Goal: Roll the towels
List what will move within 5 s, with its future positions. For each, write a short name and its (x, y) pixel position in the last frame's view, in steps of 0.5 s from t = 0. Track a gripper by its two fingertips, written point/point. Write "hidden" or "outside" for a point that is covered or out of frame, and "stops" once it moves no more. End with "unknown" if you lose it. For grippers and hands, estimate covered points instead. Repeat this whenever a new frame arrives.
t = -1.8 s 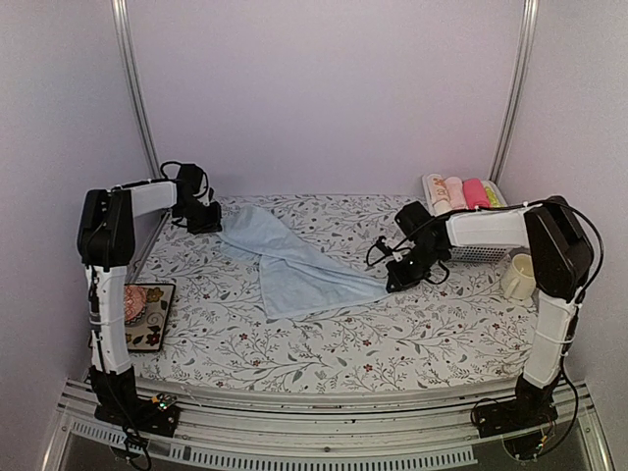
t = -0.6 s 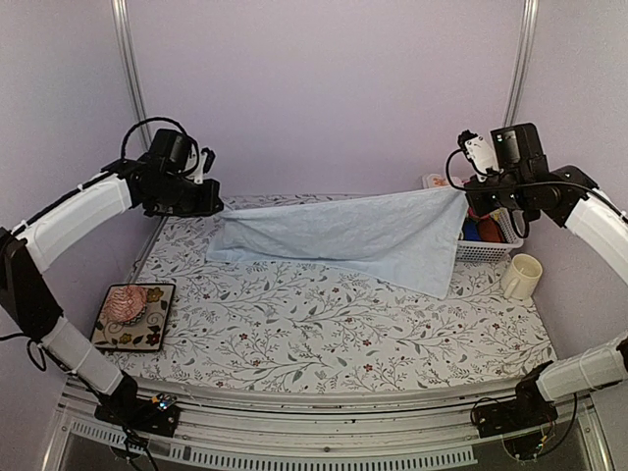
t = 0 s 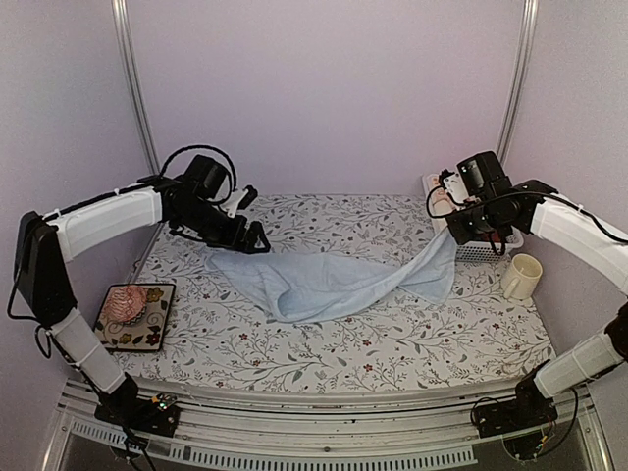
light blue towel: (332, 282) (332, 282) (332, 282) (332, 282) (331, 282) (322, 284) (314, 288) (312, 289) (312, 289) (313, 289) (317, 287)
robot's left gripper: (241, 245)/(270, 250) (287, 255)/(308, 268) (276, 278)/(293, 298) (252, 275)/(267, 293) (217, 280)/(235, 294) (187, 309)/(218, 317) (210, 298)/(247, 308) (238, 293)/(257, 306) (231, 306)/(248, 320) (229, 315)/(237, 323) (235, 294)/(235, 294)
robot's right gripper: (457, 224)/(458, 224) (454, 221)/(455, 221) (449, 222)/(450, 222) (445, 222)/(446, 222) (445, 222)/(446, 222) (450, 231)/(451, 231) (455, 239)/(456, 239) stops

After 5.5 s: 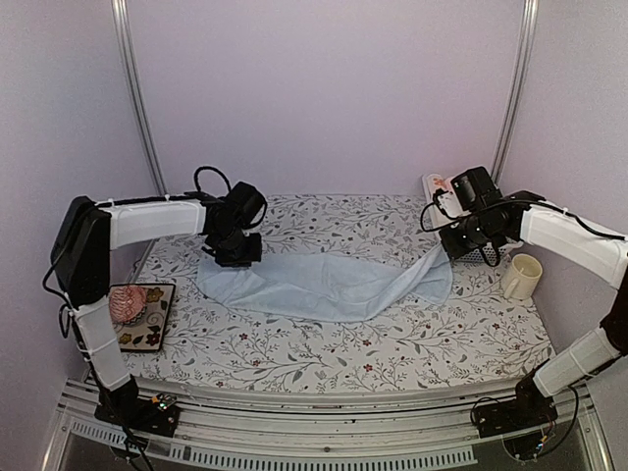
light blue towel: (322, 286) (322, 287) (322, 287) (322, 287) (322, 287) (322, 287) (322, 287) (322, 287) (327, 282) (335, 263) (331, 242)
robot's left gripper: (248, 263)/(248, 263) (237, 312)/(250, 311) (243, 251)/(268, 257) (268, 254)/(287, 266) (265, 274)/(273, 279) (261, 278)/(267, 281) (261, 297)/(267, 299) (261, 294)/(263, 295) (257, 285)/(257, 285) (237, 193)/(237, 193) (192, 154)/(193, 154)
robot's right gripper: (448, 244)/(449, 243) (440, 247)/(440, 247) (440, 242)/(441, 242) (441, 239)/(442, 239) (439, 242)/(440, 242) (435, 243)/(436, 243) (434, 244)/(434, 243) (431, 245)/(432, 244) (431, 242)/(432, 242) (443, 191)/(444, 191) (472, 166)/(472, 165)

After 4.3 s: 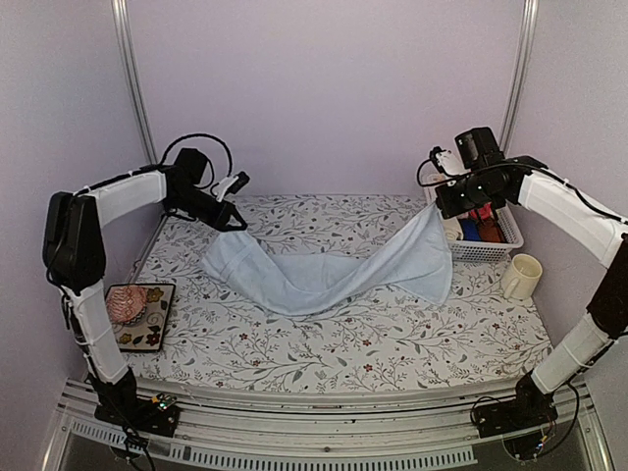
light blue towel: (337, 271) (333, 249) (329, 227) (326, 248) (324, 269) (322, 284) (320, 283) (320, 280) (317, 285) (313, 296) (314, 302)
robot's left gripper: (244, 227)/(245, 227) (202, 157)/(203, 157) (159, 152)/(159, 152) (201, 211)/(202, 211) (211, 221)/(211, 221) (211, 220)/(211, 221) (196, 218)/(197, 219) (192, 213)/(193, 213) (188, 214)/(188, 214) (192, 230)/(192, 231) (190, 246)/(190, 246)
robot's right gripper: (439, 205)/(439, 204) (455, 179)/(455, 178) (520, 140)/(520, 140) (454, 212)/(454, 212) (444, 227)/(445, 227) (442, 224)/(443, 224) (452, 240)/(452, 240) (445, 226)/(445, 225) (450, 231)/(451, 231) (455, 259)/(456, 259) (449, 278)/(450, 278)

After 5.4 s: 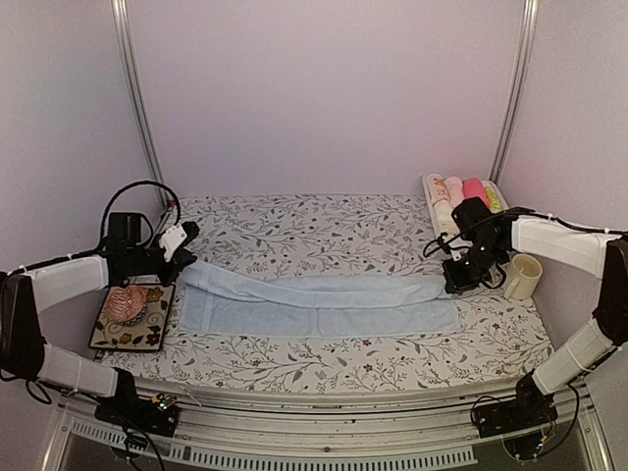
robot's left gripper: (194, 257)/(195, 258) (198, 273)/(199, 274) (197, 286)/(198, 287) (191, 288)/(191, 288) (189, 290)/(189, 290) (189, 290)/(191, 295) (181, 267)/(191, 300) (183, 252)/(197, 280) (193, 252)/(208, 280) (182, 242)/(209, 257) (184, 256)/(201, 261)
robot's right gripper: (447, 290)/(448, 290) (453, 301)/(454, 301) (457, 314)/(458, 314) (455, 316)/(456, 315) (467, 318)/(468, 318) (459, 325)/(472, 323) (449, 311)/(475, 310) (445, 284)/(471, 288) (444, 280)/(461, 283) (444, 271)/(461, 272) (430, 276)/(446, 276)

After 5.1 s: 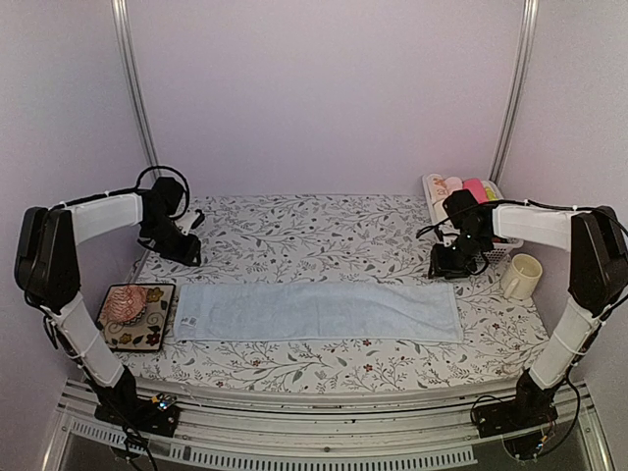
light blue towel: (319, 312) (319, 312) (319, 312) (319, 309) (319, 303) (319, 296) stops
robot's left gripper: (186, 260)/(200, 264) (205, 272)/(205, 272) (209, 291)/(210, 291) (212, 289)/(212, 289) (217, 277)/(217, 277) (215, 262)/(234, 268) (220, 246)/(244, 254) (222, 244)/(249, 254) (222, 236)/(250, 247) (226, 223)/(255, 236) (227, 234)/(255, 248)
robot's right gripper: (429, 276)/(444, 277) (425, 282)/(438, 283) (424, 290)/(437, 290) (426, 290)/(439, 290) (423, 276)/(435, 275) (415, 240)/(432, 240) (415, 236)/(433, 235) (432, 237)/(450, 237) (433, 232)/(454, 233) (430, 259)/(453, 262) (434, 291)/(458, 297)

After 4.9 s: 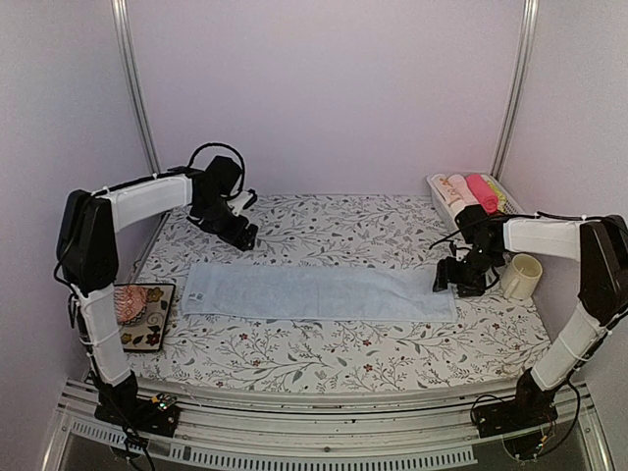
light blue towel: (319, 292) (319, 292) (319, 292) (319, 292) (341, 292) (366, 288) (349, 287) (323, 287) (312, 287) (308, 288) (307, 291)
robot's left gripper: (224, 234)/(252, 248) (233, 235)/(261, 250) (233, 234)/(261, 250) (233, 232)/(261, 250) (234, 226)/(262, 244) (234, 226)/(262, 244) (219, 228)/(249, 242) (200, 226)/(232, 237) (196, 225)/(228, 237) (196, 229)/(228, 240) (193, 231)/(226, 243)
robot's right gripper: (434, 288)/(459, 294) (436, 291)/(460, 298) (436, 291)/(456, 299) (442, 294)/(444, 295) (463, 288)/(464, 289) (494, 260)/(495, 261) (405, 235)/(406, 235) (328, 233)/(329, 233) (301, 233)/(303, 233) (294, 251)/(295, 251) (285, 255)/(289, 255)

